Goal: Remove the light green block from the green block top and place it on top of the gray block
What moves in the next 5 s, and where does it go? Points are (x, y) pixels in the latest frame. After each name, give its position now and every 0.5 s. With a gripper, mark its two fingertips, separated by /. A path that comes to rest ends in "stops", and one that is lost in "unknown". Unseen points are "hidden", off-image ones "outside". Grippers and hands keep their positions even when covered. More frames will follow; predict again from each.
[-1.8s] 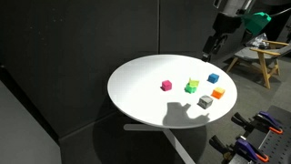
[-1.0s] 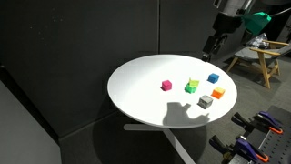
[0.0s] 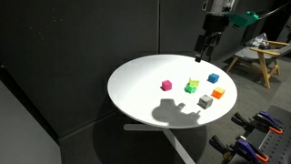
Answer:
gripper: (209, 57)/(199, 62) (209, 55)/(198, 60) (208, 58)/(197, 62) (206, 62)/(194, 66) (205, 64)/(194, 68) (205, 64)/(194, 68) (207, 63)/(194, 66) (206, 65)/(193, 67) (205, 67)/(192, 69) (203, 70)/(190, 72) (201, 73)/(188, 74)

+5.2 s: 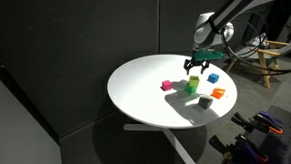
light green block: (194, 82) (194, 82) (194, 82) (194, 82) (195, 82) (195, 81) (193, 77) (198, 73) (201, 72) (204, 74) (204, 77)
gripper: (201, 74)/(188, 74) (201, 76)/(188, 76) (201, 76)/(188, 77) (201, 78)/(189, 78) (200, 79)/(190, 80) (199, 79)/(191, 80) (198, 75)/(190, 76) (203, 71)/(195, 72) (206, 70)/(198, 72) (208, 71)/(200, 73) (205, 73)/(200, 76)

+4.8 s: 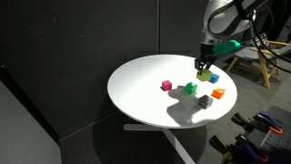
light green block: (204, 75) (203, 79) (204, 79) (205, 80) (206, 82) (207, 85) (208, 88) (210, 92) (210, 95) stops
gripper: (206, 72)/(200, 75) (205, 75)/(200, 78) (206, 77)/(201, 80) (207, 77)/(201, 80) (207, 78)/(202, 81) (209, 82)/(204, 85) (209, 84)/(204, 88) (212, 89)/(207, 93) (212, 91)/(207, 95) stops

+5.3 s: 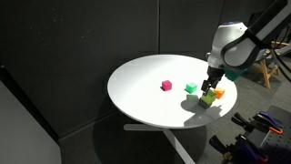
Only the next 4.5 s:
gripper: (214, 88)/(205, 95) (215, 88)/(205, 94) (218, 83)/(208, 89) (224, 80)/(214, 86) (227, 72)/(217, 78) (229, 62)/(218, 67) (232, 58)/(221, 63) (235, 59)/(223, 64) stops

